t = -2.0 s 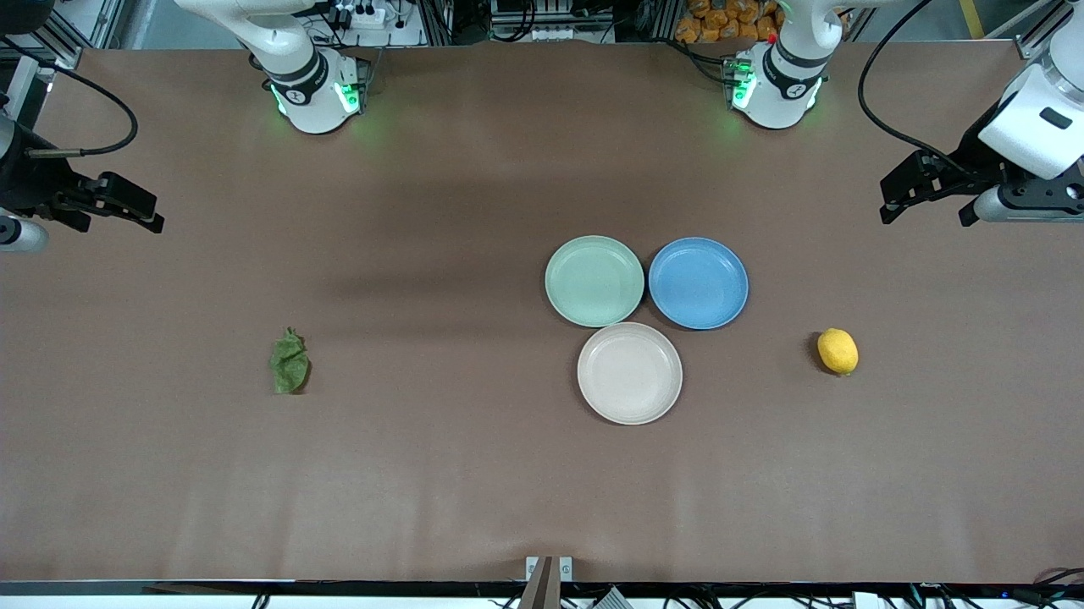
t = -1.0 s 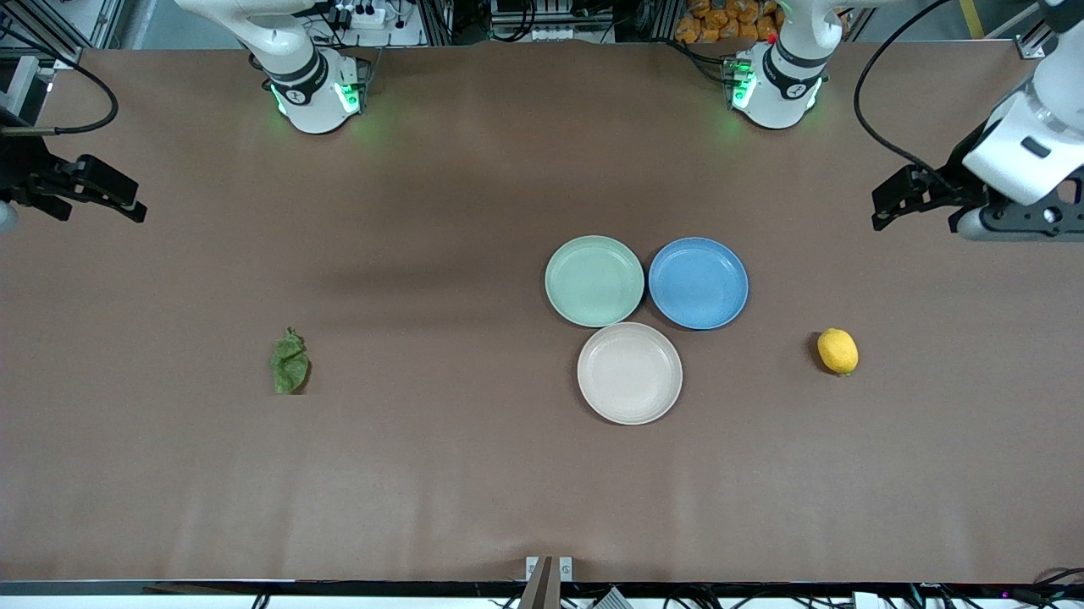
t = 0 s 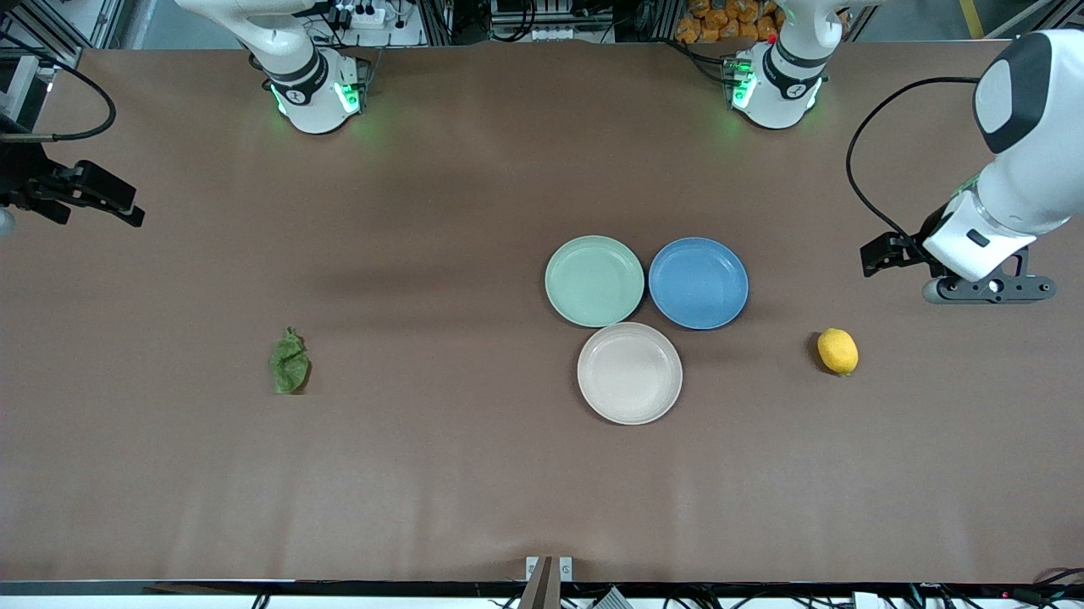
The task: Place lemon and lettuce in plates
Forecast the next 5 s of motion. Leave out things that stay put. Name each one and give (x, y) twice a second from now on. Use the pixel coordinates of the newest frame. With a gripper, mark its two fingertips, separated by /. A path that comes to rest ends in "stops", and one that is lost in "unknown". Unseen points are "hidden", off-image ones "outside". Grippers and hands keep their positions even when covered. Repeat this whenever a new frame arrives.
yellow lemon: (837, 352) (837, 352) (837, 352) (837, 352) (837, 352) (837, 352) (837, 352) (834, 358) (828, 370) (819, 382) (757, 375)
green lettuce leaf: (290, 362) (290, 362) (290, 362) (290, 362) (290, 362) (290, 362) (289, 362) (283, 363) (271, 365) (262, 366) (280, 352)
robot's left gripper: (868, 272)/(929, 272) (868, 286)/(925, 286) (855, 312)/(908, 311) (842, 330)/(891, 329) (830, 342)/(878, 341) (821, 347)/(867, 346) (815, 350)/(860, 349) (820, 354)/(852, 353) (822, 366)/(854, 366) (800, 382)/(833, 379) (739, 378)/(772, 372)
robot's right gripper: (72, 218)/(140, 221) (85, 230)/(151, 232) (147, 273)/(204, 276) (200, 318)/(250, 321) (230, 337)/(277, 340) (253, 353)/(297, 356) (266, 359)/(299, 361) (280, 362)/(289, 363) (276, 369)/(278, 369) (258, 366)/(260, 366) (278, 353)/(280, 353)

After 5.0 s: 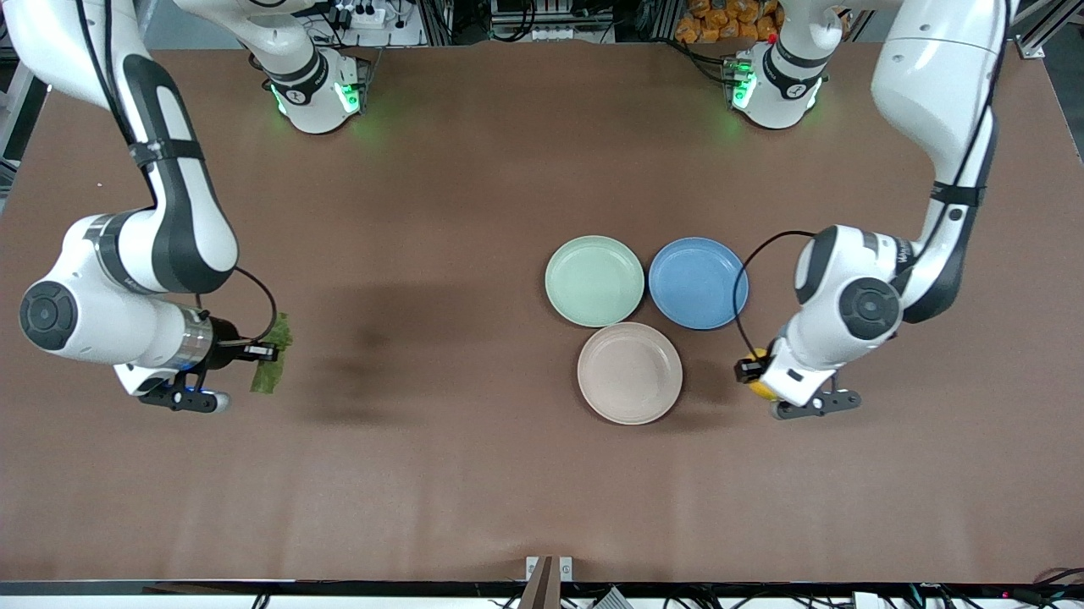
yellow lemon: (762, 376) (694, 362) hidden hidden (623, 362) stops
green lettuce leaf: (271, 354) (395, 326) (467, 315) (539, 304) (586, 288) (596, 278) (594, 274) stops
robot's left gripper: (745, 378)/(778, 373) (677, 367)/(710, 358) (628, 350)/(661, 340) (613, 360)/(644, 351) (607, 367)/(650, 354) (637, 389)/(680, 373) (712, 400)/(756, 384) (770, 390)/(817, 376) (798, 348)/(848, 338) (847, 301)/(905, 289) (897, 229)/(965, 224)
robot's right gripper: (273, 354)/(274, 354) (398, 327)/(399, 328) (509, 313)/(511, 313) (557, 304)/(558, 305) (586, 292)/(588, 293) (598, 272)/(608, 278) (586, 269)/(619, 287) (498, 267)/(544, 283) (362, 260)/(419, 273) (219, 255)/(286, 257) (161, 266)/(234, 261)

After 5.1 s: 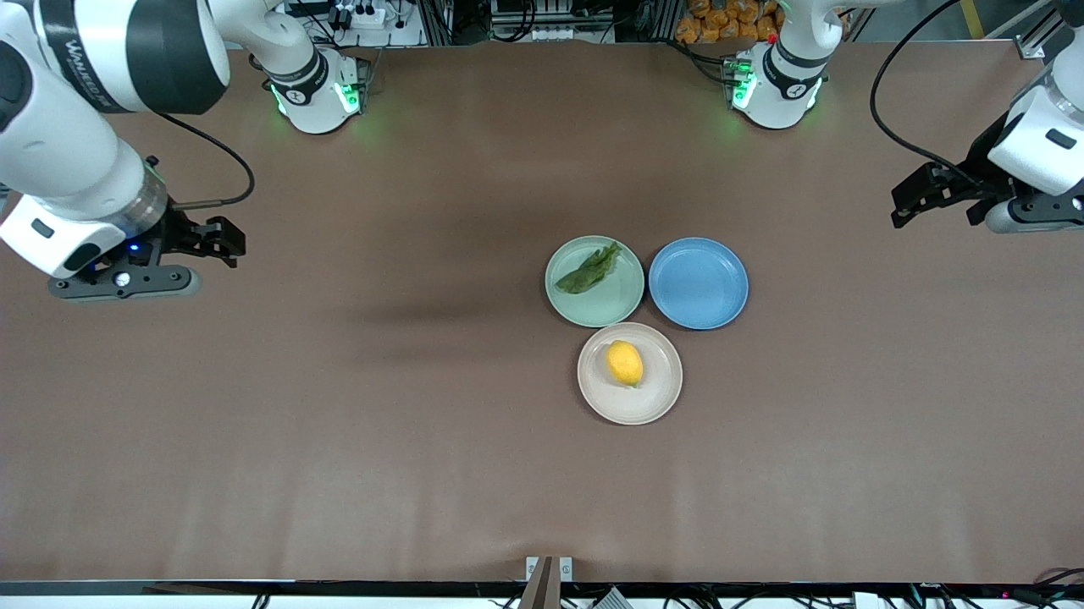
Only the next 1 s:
robot's right gripper: (157, 267)/(230, 261) (81, 246)/(159, 235) (52, 242)/(131, 235)

